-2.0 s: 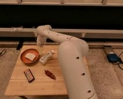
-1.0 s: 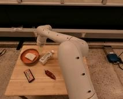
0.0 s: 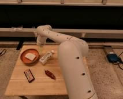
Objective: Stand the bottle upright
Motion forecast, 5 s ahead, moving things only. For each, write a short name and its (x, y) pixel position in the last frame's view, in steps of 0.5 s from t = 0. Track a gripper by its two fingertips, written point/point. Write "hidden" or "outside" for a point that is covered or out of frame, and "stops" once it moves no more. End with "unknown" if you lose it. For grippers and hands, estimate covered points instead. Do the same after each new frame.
robot's right gripper: (40, 55)/(37, 45) (40, 55)/(37, 45) (40, 55)/(37, 45) (40, 55)/(37, 46) (42, 57)/(39, 48) (42, 58)/(40, 49) (43, 56)/(42, 47) (43, 53)/(42, 44) (42, 54)/(40, 45) (41, 56)/(39, 47) (43, 59)/(41, 50)

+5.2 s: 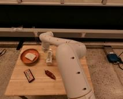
white plastic bottle: (49, 57) (53, 57) (55, 57) (56, 57) (56, 57) (56, 57) (57, 57) (57, 57) (57, 56) (57, 56) (57, 55)
robot's right gripper: (45, 60)/(43, 51) (49, 60)/(48, 52) (52, 59)/(51, 50) (51, 57)/(51, 48) (50, 59)/(51, 49) (52, 60)/(53, 50) (54, 60)/(56, 51) (55, 60)/(57, 51) (57, 60)/(58, 51) (60, 59)/(61, 50) (58, 58)/(58, 49)

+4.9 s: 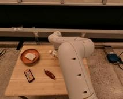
white plastic bottle: (57, 55) (58, 55) (58, 55) (58, 55) (58, 55) (58, 55) (58, 55) (58, 55) (58, 54) (60, 52) (61, 50)
robot's right gripper: (59, 58)/(59, 49) (55, 57)/(55, 49) (55, 57)/(54, 50) (54, 58)/(54, 50) (55, 58)/(53, 51) (54, 58)/(53, 50) (54, 57)/(52, 50) (54, 57)/(52, 51) (54, 57)/(51, 51) (54, 55)/(53, 53) (53, 53)/(53, 53)

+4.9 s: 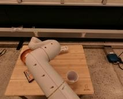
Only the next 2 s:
robot's right gripper: (53, 53)/(53, 53) (53, 52)/(52, 51) (51, 51)/(51, 51) (49, 50)/(49, 50) (48, 49)/(47, 48)

